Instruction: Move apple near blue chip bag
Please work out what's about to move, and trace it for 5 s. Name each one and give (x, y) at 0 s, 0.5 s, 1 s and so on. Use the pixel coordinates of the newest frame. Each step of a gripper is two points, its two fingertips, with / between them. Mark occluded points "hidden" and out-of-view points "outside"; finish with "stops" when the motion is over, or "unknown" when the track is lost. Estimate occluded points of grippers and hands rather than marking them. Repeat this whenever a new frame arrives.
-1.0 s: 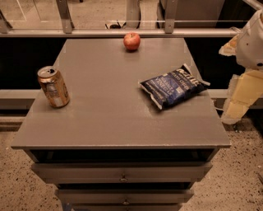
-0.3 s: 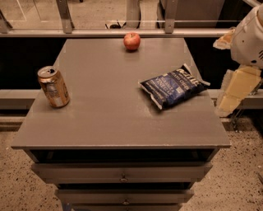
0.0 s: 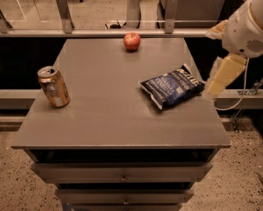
robot gripper: (207, 97)/(206, 35) (184, 70)/(192, 18) (173, 61)/(184, 14) (158, 57)/(171, 20) (142, 54)/(158, 26) (130, 52)/(147, 30) (122, 52)/(138, 32) (121, 51)/(136, 33) (120, 51)/(136, 33) (121, 47)/(132, 34) (123, 45)/(130, 33)

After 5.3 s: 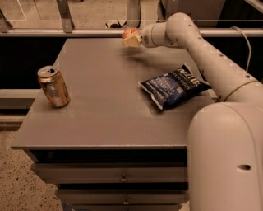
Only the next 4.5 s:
red apple: (131, 37) (140, 43) (148, 50) (150, 57) (149, 61) (146, 64) (143, 66) (146, 68) stops
robot gripper: (124, 43)/(129, 32) (133, 51)/(139, 38) (142, 59)/(148, 44) (145, 66)/(151, 50) (144, 71)/(150, 54) (140, 73)/(147, 57) (137, 76)/(143, 59) (138, 80)/(153, 54) (143, 81)/(161, 52) (148, 80)/(165, 51)

